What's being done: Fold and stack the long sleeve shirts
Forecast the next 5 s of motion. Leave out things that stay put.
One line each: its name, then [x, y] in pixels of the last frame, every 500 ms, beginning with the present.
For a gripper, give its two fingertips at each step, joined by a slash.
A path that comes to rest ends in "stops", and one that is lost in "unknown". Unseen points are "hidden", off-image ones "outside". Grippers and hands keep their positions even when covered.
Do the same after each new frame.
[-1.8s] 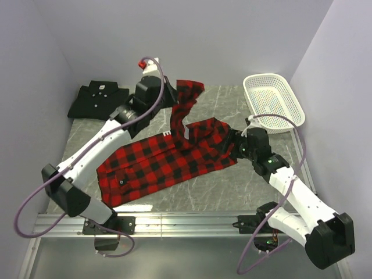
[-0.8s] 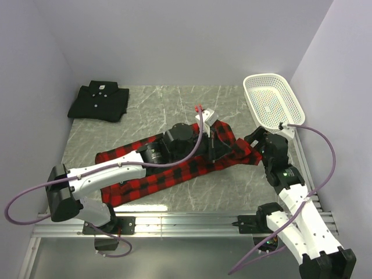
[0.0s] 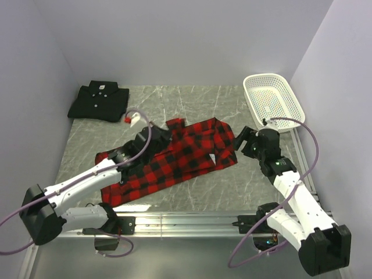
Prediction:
robot's left gripper: [171, 131]/[171, 131] [144, 141]/[144, 141] [131, 149]/[132, 147] [122, 158]/[132, 144] [124, 150]/[132, 142] [134, 155]/[139, 150] [127, 149]/[127, 149] [120, 155]/[121, 154] [118, 156]/[119, 155] [111, 161]/[117, 152] [118, 147]/[127, 135]
robot's right gripper: [233, 141]/[247, 147] [225, 143]/[239, 147] [221, 142]/[235, 146] [216, 143]/[230, 146] [213, 145]/[226, 147] [213, 145]/[226, 148] [213, 144]/[226, 147] [212, 144]/[225, 146] [211, 145]/[224, 147] [208, 147]/[221, 149] [188, 137]/[199, 138]

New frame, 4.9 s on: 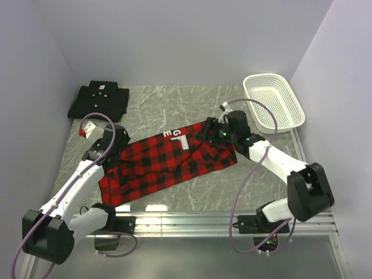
red and black plaid shirt: [166, 161] [166, 161] [166, 161] [166, 161] [167, 162] [169, 162] [169, 162] [169, 162] [167, 159] [170, 157] [172, 156]
robot's left gripper: [114, 150]/[124, 137] [127, 159]/[130, 155] [124, 161]/[126, 154] [160, 147]/[163, 144] [179, 165]/[179, 165] [179, 166]/[180, 166] [165, 147]/[177, 143] [130, 140]/[148, 132] [131, 152]/[145, 142] [142, 165]/[151, 150] [133, 150]/[147, 140]
robot's right gripper: [194, 138]/[205, 139] [164, 149]/[172, 151] [184, 147]/[191, 150] [176, 132]/[182, 136] [187, 130]/[193, 135] [202, 125]/[209, 131] [205, 120]/[215, 124] [211, 153]/[223, 156] [210, 149]/[222, 152] [196, 117]/[207, 119] [206, 112]/[218, 115]

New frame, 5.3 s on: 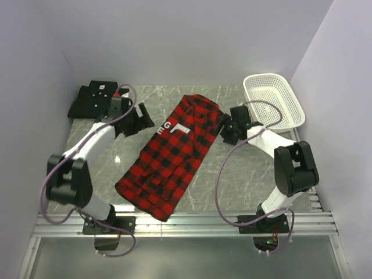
red and black plaid shirt: [172, 156] [172, 156] [173, 155] [176, 151] [179, 147] [178, 145] [178, 145] [178, 145] [178, 145] [179, 144] [179, 137]
robot's left gripper: [138, 132]/[154, 125] [154, 125]/[167, 121] [163, 124]/[168, 123] [157, 126]/[157, 126] [154, 122]/[156, 121] [139, 132]/[152, 121] [138, 177]/[153, 169] [143, 196]/[154, 188] [150, 196]/[154, 193] [152, 190]/[152, 190] [154, 183]/[154, 183]
robot's right gripper: [212, 134]/[222, 140] [213, 136]/[219, 143] [213, 134]/[214, 135] [208, 118]/[208, 118] [204, 109]/[204, 109] [208, 122]/[221, 127] [206, 169]/[220, 173] [203, 183]/[215, 188] [199, 189]/[204, 191] [205, 191]/[205, 191] [204, 187]/[204, 187]

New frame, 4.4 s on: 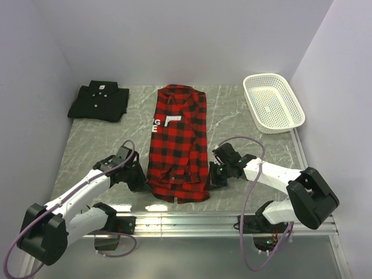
red and black plaid shirt: [178, 145] [179, 138] [180, 130] [180, 124] [180, 122] [180, 121] stops
robot's left gripper: [152, 189]/[152, 189] [153, 187]/[153, 187] [156, 153]/[156, 153] [161, 121]/[161, 121] [161, 123]/[161, 123] [161, 119]/[164, 116] [155, 110]/[167, 100] [149, 113]/[161, 102] [138, 134]/[151, 124] [137, 137]/[151, 128] [136, 138]/[151, 129]
robot's right gripper: [204, 190]/[204, 190] [205, 191]/[205, 191] [201, 152]/[201, 152] [199, 128]/[199, 128] [200, 128]/[200, 128] [202, 125]/[205, 127] [201, 107]/[210, 108] [194, 132]/[198, 132] [184, 120]/[188, 120] [185, 117]/[189, 118] [185, 116]/[189, 118]

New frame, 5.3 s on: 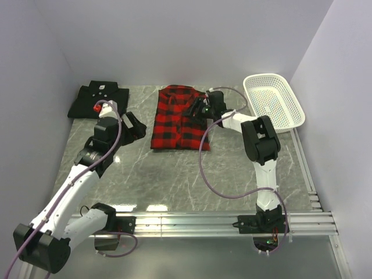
robot's left gripper: [128, 132]/[145, 126] [119, 133]/[138, 127] [119, 133]/[137, 127] [122, 135]/[140, 129] [153, 121]/[164, 115] [161, 153]/[168, 149] [158, 150]/[167, 144] [167, 138]/[170, 136] [168, 141]/[172, 138] [164, 133]/[169, 128] [163, 151]/[165, 149]
robot's right gripper: [181, 115]/[188, 121] [171, 113]/[177, 118] [168, 108]/[174, 113] [184, 108]/[191, 113] [186, 114]/[192, 119] [185, 143]/[191, 148] [186, 144]/[192, 148] [169, 139]/[173, 143] [175, 148]/[179, 152] [183, 141]/[187, 144] [199, 147]/[203, 152]

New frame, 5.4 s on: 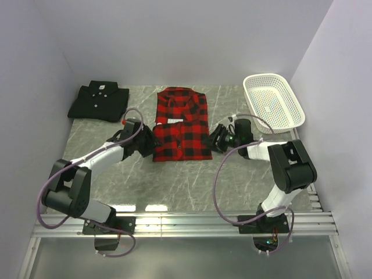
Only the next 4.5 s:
red and black plaid shirt: [182, 126] [182, 126] [184, 127] [184, 127] [184, 127] [183, 127] [183, 127] [174, 140] [168, 143] [166, 143]
robot's left gripper: [156, 151]/[163, 145] [180, 157]/[183, 155] [175, 148]/[185, 145] [163, 129]/[168, 126] [164, 131]/[173, 126] [159, 109]/[174, 105] [161, 120]/[174, 115] [148, 149]/[159, 137] [157, 158]/[168, 150] [161, 164]/[168, 160]
robot's right gripper: [201, 142]/[205, 146] [192, 127]/[196, 132] [203, 129]/[206, 135] [193, 113]/[197, 118] [205, 123]/[208, 129] [193, 132]/[198, 135] [197, 149]/[203, 153] [207, 132]/[214, 135] [199, 138]/[206, 140] [186, 155]/[191, 158]

